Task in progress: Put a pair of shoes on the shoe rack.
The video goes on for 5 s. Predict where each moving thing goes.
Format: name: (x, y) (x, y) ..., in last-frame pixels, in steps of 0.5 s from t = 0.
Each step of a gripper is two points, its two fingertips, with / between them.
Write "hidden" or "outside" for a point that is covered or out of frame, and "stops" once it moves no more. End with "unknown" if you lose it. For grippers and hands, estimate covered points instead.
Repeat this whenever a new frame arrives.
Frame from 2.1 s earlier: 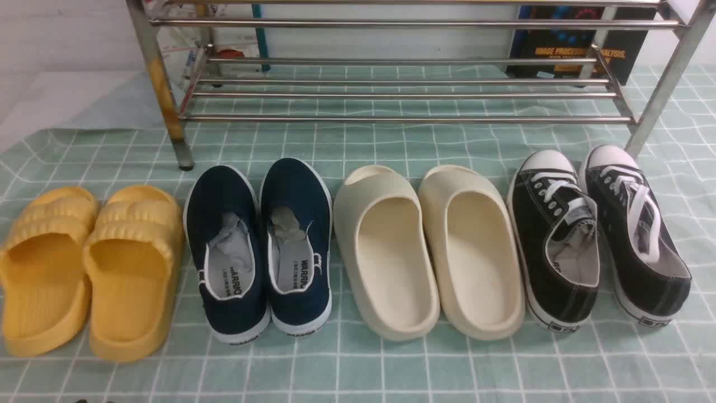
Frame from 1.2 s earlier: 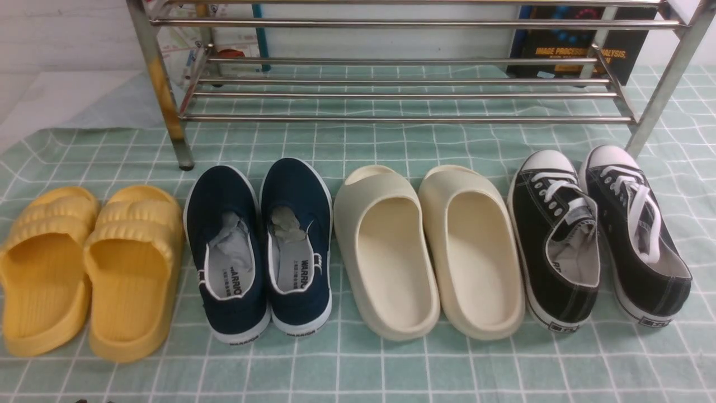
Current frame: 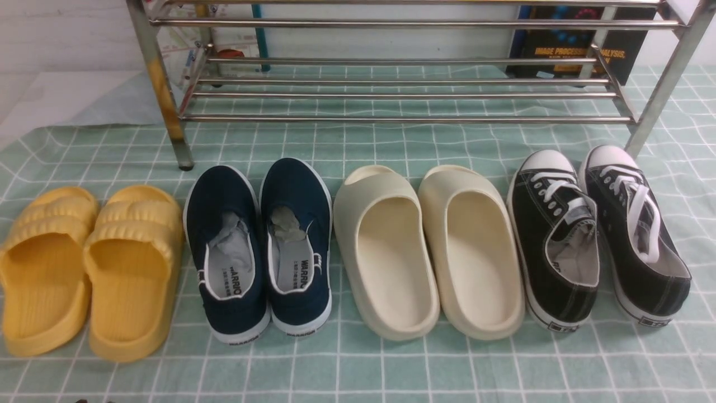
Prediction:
black lace-up sneaker: (555, 241) (555, 241) (555, 241) (555, 241) (561, 230) (577, 177) (543, 130) (516, 93) stops
robot's right gripper: outside (639, 295)/(641, 295) (613, 276)/(629, 272) (544, 254)/(584, 247) (538, 261)/(540, 260) (569, 185)/(571, 185) (519, 130)/(521, 129) (496, 109)/(498, 109) (483, 85)/(510, 78) (494, 100)/(516, 95) (523, 162)/(524, 162)

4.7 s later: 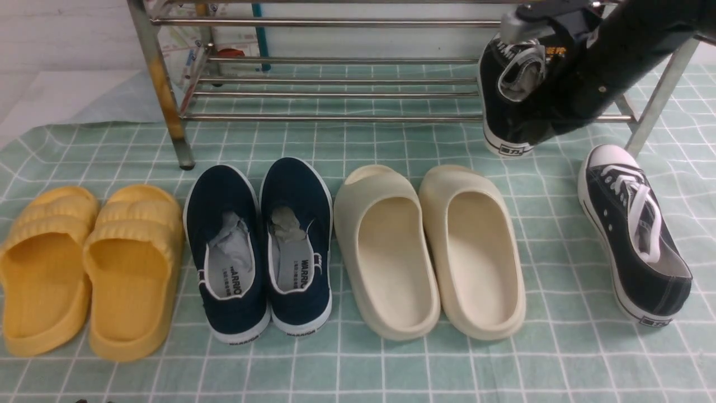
black lace-up sneaker: (634, 236) (634, 236) (634, 236) (634, 236) (634, 236) (634, 236) (634, 236) (634, 236) (634, 236) (639, 178) (635, 120)
robot's right gripper: (527, 137)/(529, 136) (533, 139)/(534, 138) (549, 154)/(552, 153) (513, 161)/(516, 161) (523, 160)/(526, 160) (502, 153)/(502, 153) (526, 152)/(527, 152) (655, 218)/(669, 215) (615, 252)/(656, 244) (641, 216)/(642, 215) (629, 120)/(631, 119)

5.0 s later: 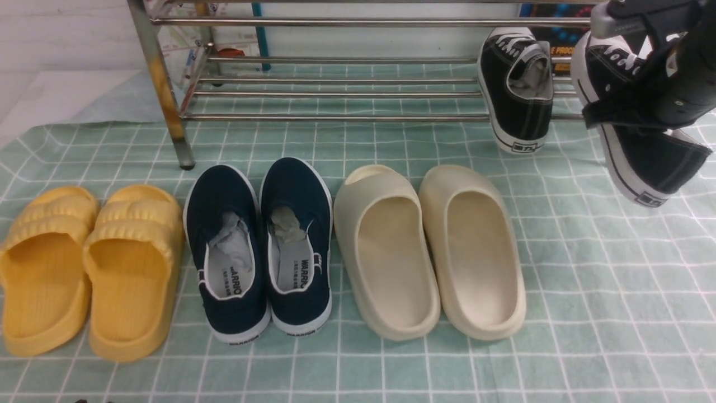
black lace-up sneaker: (635, 120) (603, 101) (588, 92) (588, 89) (588, 88) (588, 87) (582, 84) stops
robot's right gripper: (629, 120)/(631, 119) (597, 108)/(598, 107) (579, 99)/(581, 98) (561, 72)/(598, 62) (583, 100)/(596, 96) (616, 190)/(616, 190) (614, 149)/(614, 149) (608, 116)/(609, 115) (585, 146)/(585, 146) (595, 140)/(595, 140) (564, 139)/(565, 139)

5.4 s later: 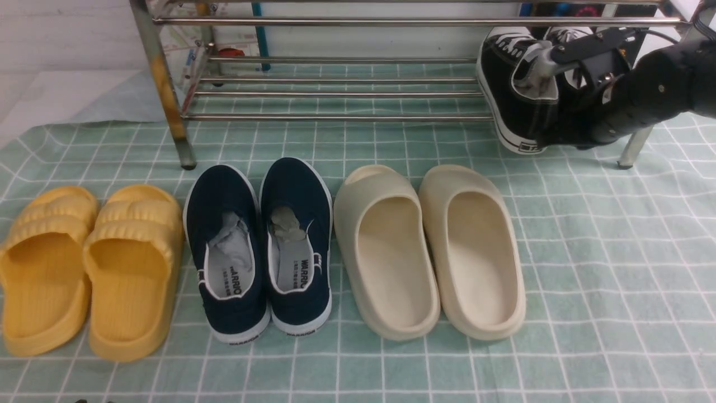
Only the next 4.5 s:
robot's right gripper: (568, 136)/(568, 136) (587, 120)/(587, 120) (553, 137)/(554, 137) (700, 93)/(702, 92) outside outside outside outside outside outside

